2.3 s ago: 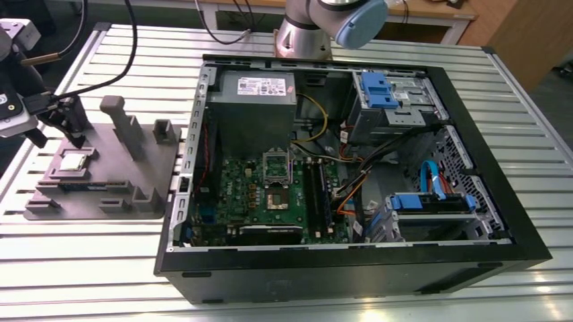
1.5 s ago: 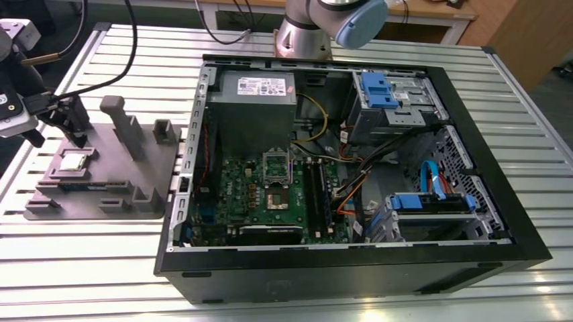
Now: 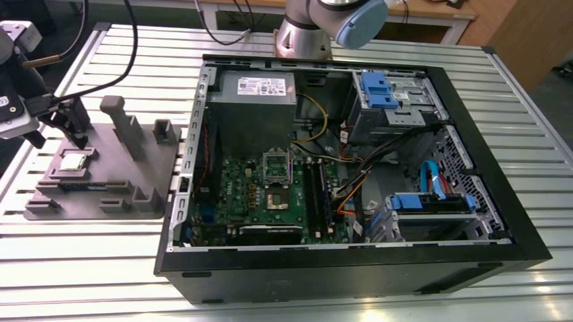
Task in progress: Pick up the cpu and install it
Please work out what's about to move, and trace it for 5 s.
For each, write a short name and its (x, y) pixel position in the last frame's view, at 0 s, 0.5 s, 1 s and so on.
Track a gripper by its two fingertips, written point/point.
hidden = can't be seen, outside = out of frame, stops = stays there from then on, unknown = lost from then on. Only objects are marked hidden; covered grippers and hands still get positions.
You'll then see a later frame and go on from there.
gripper: (87, 143)/(50, 143) (87, 143)/(50, 143) (87, 144)/(50, 143) (89, 148)/(52, 147) (91, 151)/(55, 151) (93, 155)/(57, 155) (95, 158)/(60, 158) stops

